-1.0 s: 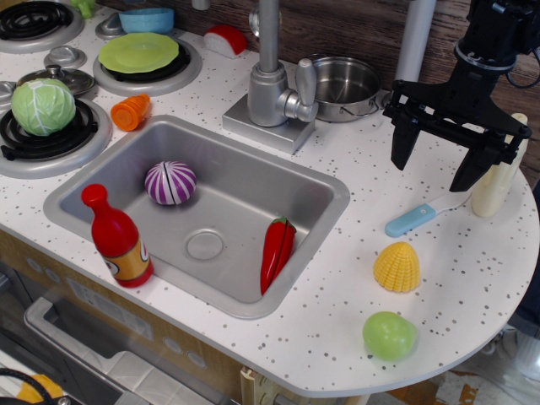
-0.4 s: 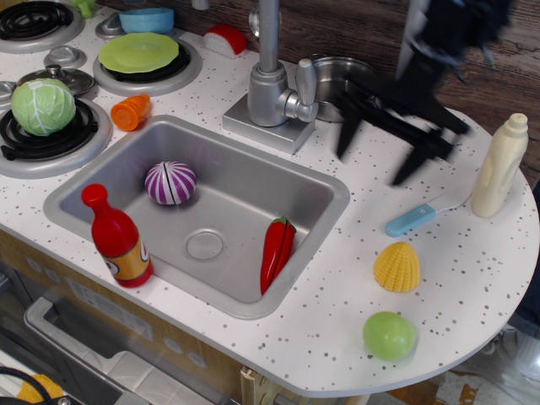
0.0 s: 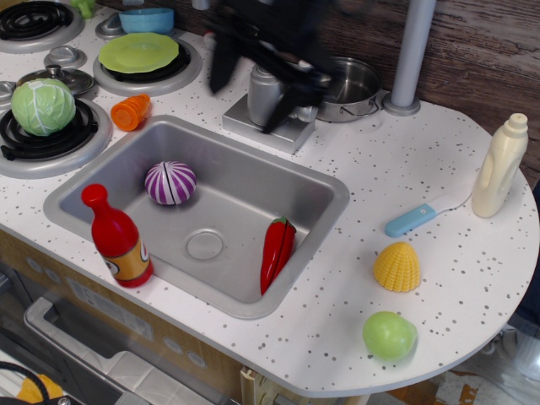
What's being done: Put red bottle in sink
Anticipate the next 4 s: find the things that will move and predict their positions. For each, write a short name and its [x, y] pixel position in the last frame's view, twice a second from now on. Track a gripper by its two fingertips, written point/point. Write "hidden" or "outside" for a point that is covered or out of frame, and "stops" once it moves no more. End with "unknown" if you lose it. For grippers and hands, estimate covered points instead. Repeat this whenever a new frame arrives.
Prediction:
red ketchup bottle: [118, 240] [118, 240] [118, 240] [118, 240] [117, 241] [127, 216] [168, 163] [177, 186] [157, 213]
black robot gripper: [214, 91]/[267, 132] [105, 121]/[156, 166] [67, 162]/[114, 208] [71, 190]/[109, 226] [79, 214]/[106, 241] [104, 192]/[124, 211] [153, 134]/[171, 151] [163, 158]/[180, 175] [141, 187]/[154, 204]

